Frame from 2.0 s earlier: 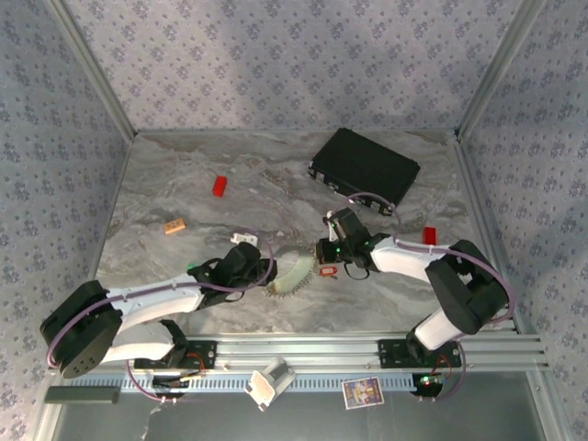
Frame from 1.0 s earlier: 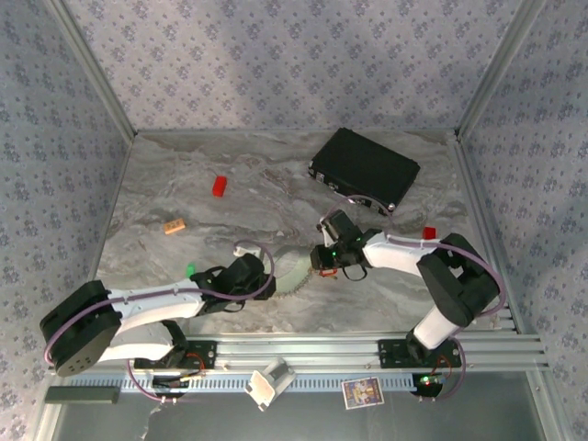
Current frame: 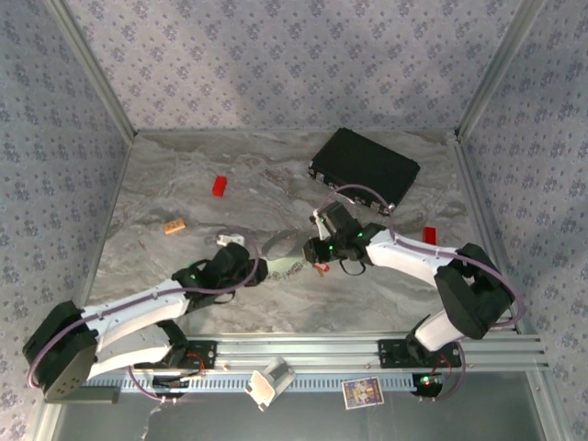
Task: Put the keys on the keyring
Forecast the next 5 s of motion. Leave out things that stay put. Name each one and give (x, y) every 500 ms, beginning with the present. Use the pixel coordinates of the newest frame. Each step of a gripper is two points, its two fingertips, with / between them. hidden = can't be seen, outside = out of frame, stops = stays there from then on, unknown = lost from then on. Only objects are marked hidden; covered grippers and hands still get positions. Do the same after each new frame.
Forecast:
metal plate with keyrings: (284, 254) (284, 255) (283, 255) (282, 255) (284, 255) (291, 258) (296, 260) (296, 260) (294, 260) stops
key with red tag: (321, 268) (321, 268) hidden hidden hidden (324, 274) (329, 276) hidden (330, 277) stops
robot's left gripper: (249, 268)/(264, 266) (249, 257)/(263, 255) (250, 256)/(264, 255) stops
robot's right gripper: (308, 252)/(317, 250) (303, 261)/(312, 260) (303, 261)/(309, 261) (303, 263)/(309, 263) (306, 262)/(307, 262) (314, 265)/(314, 265) (319, 269)/(325, 268) (316, 271)/(325, 271) (315, 268)/(322, 267) stops

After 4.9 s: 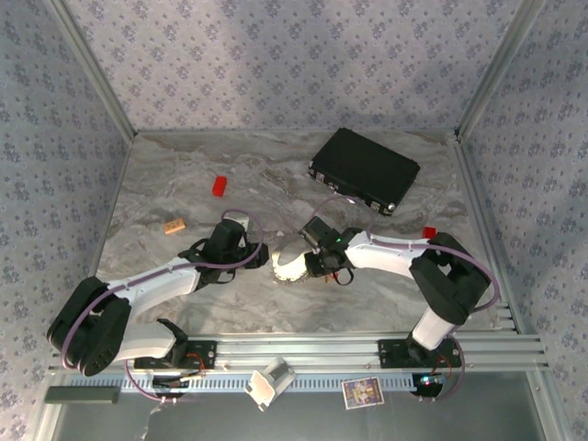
metal plate with keyrings: (291, 258) (288, 258) (288, 258) (288, 258) (286, 257) (285, 257) (284, 256) (283, 255) (282, 259) (280, 263) (281, 267)
key with red tag: (330, 277) (328, 275) (328, 275) (328, 275) (328, 275) (327, 273) (326, 272) (325, 271) (312, 266) (299, 262) hidden
robot's left gripper: (252, 253)/(265, 252) (253, 253)/(266, 252) (253, 254)/(266, 253) (253, 254)/(266, 253) (253, 254)/(266, 253) (253, 254)/(266, 253) (253, 254)/(266, 253) (252, 253)/(265, 252) (244, 231)/(257, 234) (258, 236)/(266, 244) (275, 252)/(279, 260)
robot's right gripper: (313, 268)/(321, 265) (311, 268)/(315, 266) (308, 263)/(315, 261) (311, 266)/(318, 264) (312, 264)/(313, 264) (309, 263)/(311, 263) (304, 262)/(308, 261) (306, 259)/(306, 259) (298, 237)/(298, 237) (289, 247)/(289, 247) (286, 256)/(286, 256)

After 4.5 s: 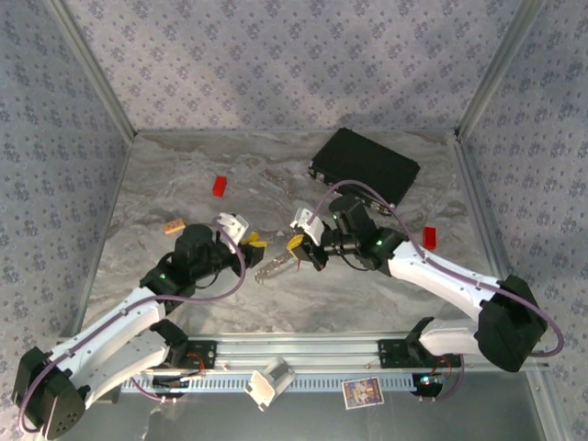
metal plate with keyrings: (280, 263) (281, 267) (282, 272) (284, 275) (285, 277) (288, 277) (290, 282) (287, 283) (281, 266) (266, 254) (260, 256)
robot's left gripper: (259, 237)/(266, 244) (276, 253)/(279, 260) (282, 261)/(283, 265) (283, 264)/(283, 264) (281, 267)/(281, 267) (284, 271)/(284, 271) (285, 272)/(285, 274) (285, 275)/(285, 275) (265, 238)/(265, 238) (261, 239)/(261, 239) (268, 260)/(268, 260)
robot's right gripper: (289, 247)/(289, 247) (286, 256)/(286, 256) (284, 262)/(284, 262) (283, 262)/(283, 262) (288, 264)/(291, 251) (288, 269)/(289, 265) (289, 272)/(289, 272) (288, 275)/(288, 273) (285, 278)/(286, 269) (273, 267)/(275, 261) (276, 259)/(279, 252)

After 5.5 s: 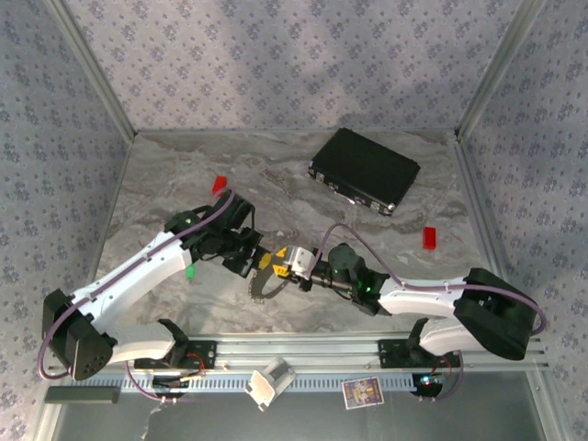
metal plate with keyrings: (274, 272) (267, 269) (268, 268) (270, 275) (274, 277) (280, 286) (287, 284) (286, 288) (270, 272) (253, 257) (224, 243)
key with red tag: hidden hidden (262, 277) (261, 278) hidden (275, 288) (285, 293) (281, 295) (269, 279) (254, 263) (226, 248)
robot's left gripper: (267, 261)/(267, 261) (268, 262)/(268, 262) (267, 261)/(267, 261) (243, 248)/(255, 231) (238, 240)/(248, 246) (273, 264)/(275, 272) (280, 272)/(281, 279) (282, 273)/(283, 277) (278, 276)/(278, 276) (240, 242)/(240, 243) (194, 233)/(194, 233)
robot's right gripper: (275, 265)/(278, 255) (270, 267)/(272, 259) (268, 261)/(268, 261) (271, 266)/(271, 266) (280, 269)/(280, 269) (287, 274)/(287, 274) (290, 277)/(290, 277) (287, 278)/(287, 278) (298, 269)/(302, 256) (305, 238)/(315, 230) (279, 232)/(287, 226)

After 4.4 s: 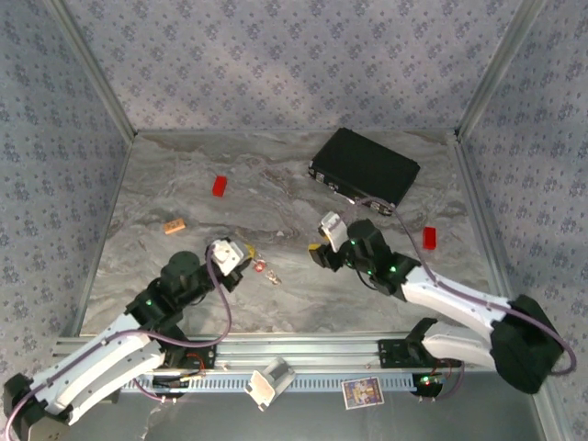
metal plate with keyrings: (258, 260) (230, 246) (202, 231) (174, 217) (174, 217) (174, 218) (180, 221) (221, 227) (254, 248) (270, 265) (276, 270)
key with red tag: (259, 266) (232, 251) (204, 236) (176, 221) (177, 222) (178, 223) (187, 225) (227, 234) (254, 255) (268, 271) (274, 277)
key with green tag: hidden hidden hidden (190, 272) hidden hidden hidden hidden (317, 279) stops
robot's left gripper: (252, 249)/(253, 249) (203, 235)/(203, 235) (159, 220)/(159, 220) (153, 213)/(153, 213) (154, 212)/(154, 212) (155, 212)/(155, 212) (160, 212)/(160, 212) (205, 214)/(205, 214) (257, 235)/(257, 235) (271, 251)/(271, 251) (280, 259)/(280, 259)
robot's right gripper: (311, 246)/(321, 236) (285, 226)/(294, 221) (233, 279)/(237, 266) (194, 282)/(198, 267) (183, 288)/(188, 274) (195, 284)/(196, 280) (234, 292)/(235, 292) (288, 292)/(288, 292) (317, 280)/(318, 279) (326, 282)/(327, 282) (321, 282)/(324, 281)

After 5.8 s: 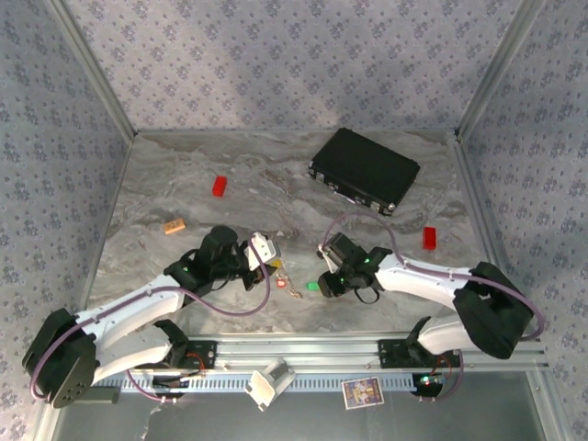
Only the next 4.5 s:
metal plate with keyrings: (283, 273) (285, 273) (285, 273) (285, 273) (286, 275) (288, 271) (292, 267) (296, 268) (292, 270) (290, 273)
key with red tag: (280, 282) (282, 283) (283, 283) (284, 282) (283, 284) (282, 281) (287, 278) (293, 279) (288, 280) (285, 281)
key with green tag: (314, 287) (315, 287) (315, 285) (315, 283) hidden hidden (304, 266) hidden hidden (291, 266)
robot's right gripper: (324, 287)/(333, 283) (323, 286)/(327, 284) (323, 285)/(326, 284) (324, 283)/(324, 283) (319, 261)/(319, 261) (309, 263)/(309, 263) (301, 262)/(301, 262) (296, 260)/(296, 260) (296, 257)/(296, 257) (294, 261)/(294, 261)

